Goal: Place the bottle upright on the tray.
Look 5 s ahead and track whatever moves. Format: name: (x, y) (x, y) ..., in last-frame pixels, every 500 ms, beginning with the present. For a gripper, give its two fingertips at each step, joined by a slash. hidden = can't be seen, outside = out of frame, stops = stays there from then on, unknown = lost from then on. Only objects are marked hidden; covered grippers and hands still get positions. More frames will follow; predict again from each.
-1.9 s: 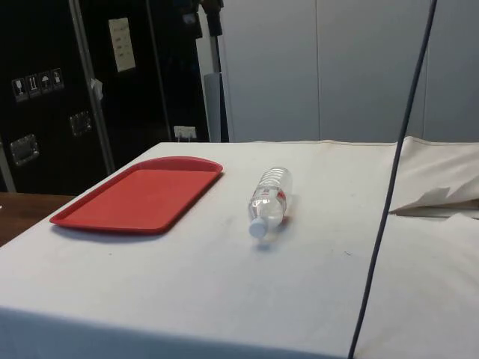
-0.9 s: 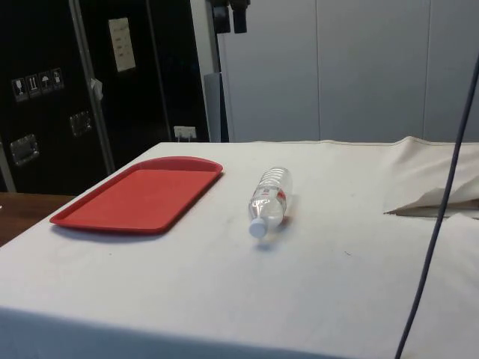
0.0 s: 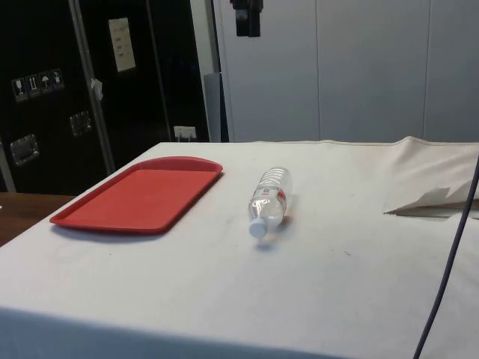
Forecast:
black two-finger gripper: (254, 36)/(243, 36) (252, 39)/(248, 38) (251, 42)/(253, 40) (248, 44)/(258, 42) (245, 44)/(262, 42) (241, 44)/(266, 42) (238, 45)/(269, 42) (236, 46)/(273, 42) (234, 47)/(276, 43) (232, 47)/(279, 44) (232, 48)/(282, 44)

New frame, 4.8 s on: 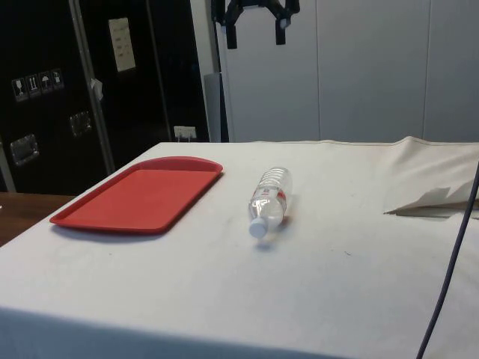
black two-finger gripper: (232, 48)/(281, 44) (231, 49)/(283, 45) (231, 51)/(285, 46) (231, 52)/(286, 47) (229, 53)/(284, 48) (228, 54)/(282, 49) (229, 58)/(283, 52) (230, 67)/(284, 61) (224, 78)/(278, 75) (220, 93)/(273, 92) (223, 107)/(276, 106)

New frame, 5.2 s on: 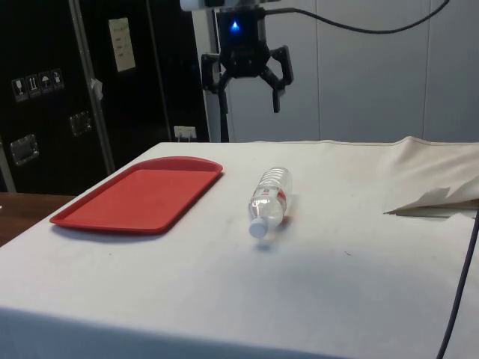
black two-finger gripper: (224, 113)/(277, 111) (226, 127)/(278, 125) (225, 144)/(277, 143) (226, 158)/(278, 156) (230, 170)/(281, 167) (232, 177)/(283, 174) (232, 182)/(284, 179) (233, 187)/(284, 184) (234, 187)/(285, 185) (235, 185)/(285, 183) (236, 184)/(286, 182)

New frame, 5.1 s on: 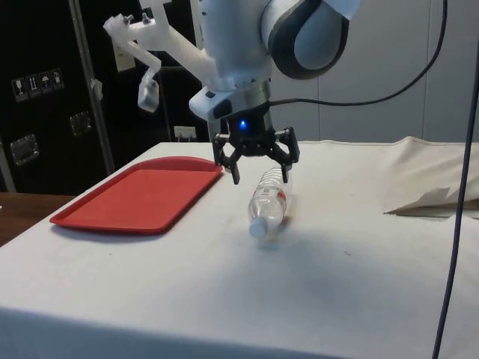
black two-finger gripper: (237, 183)/(286, 182) (239, 178)/(288, 177) (241, 174)/(289, 173) (243, 170)/(291, 169) (244, 172)/(292, 171) (245, 176)/(293, 173) (245, 180)/(294, 177) (246, 185)/(294, 182) (247, 193)/(295, 192) (248, 202)/(296, 202) (249, 205)/(296, 205)

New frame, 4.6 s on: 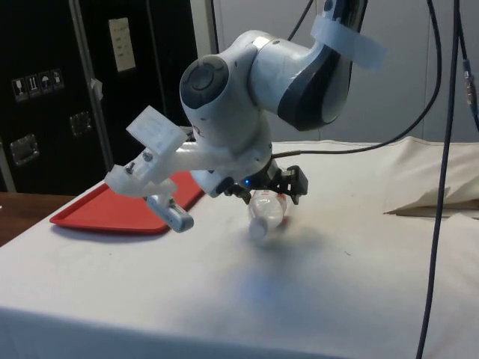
clear plastic water bottle: (270, 200) (270, 200) (270, 200) (270, 200) (270, 200) (275, 197) (275, 196) (273, 190) (269, 177) (264, 167) (260, 157)
black two-finger gripper: (249, 203)/(296, 203) (249, 205)/(297, 206) (249, 206)/(297, 207) (249, 206)/(297, 207) (249, 206)/(297, 207) (261, 205)/(284, 206) (261, 204)/(284, 205) (259, 198)/(281, 198) (255, 185)/(278, 186) (251, 174)/(272, 176) (245, 165)/(268, 166)

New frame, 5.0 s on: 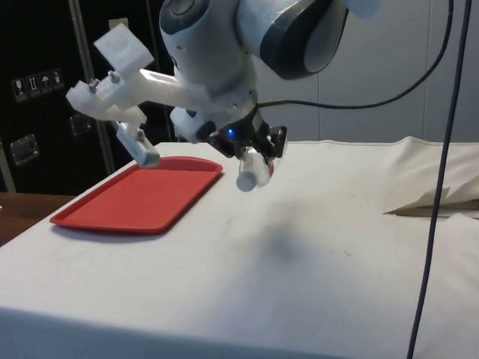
clear plastic water bottle: (260, 157) (256, 149) (253, 151) (247, 158) (241, 164) (234, 169) (226, 172) (221, 174) (216, 176) (209, 177) (206, 177)
black two-finger gripper: (245, 165)/(268, 166) (241, 155)/(263, 156) (238, 157)/(260, 158) (232, 164)/(255, 164) (226, 170)/(249, 171) (219, 175)/(242, 176) (212, 178)/(235, 179) (206, 178)/(229, 180) (202, 178)/(225, 180) (196, 177)/(218, 179) (192, 176)/(213, 178)

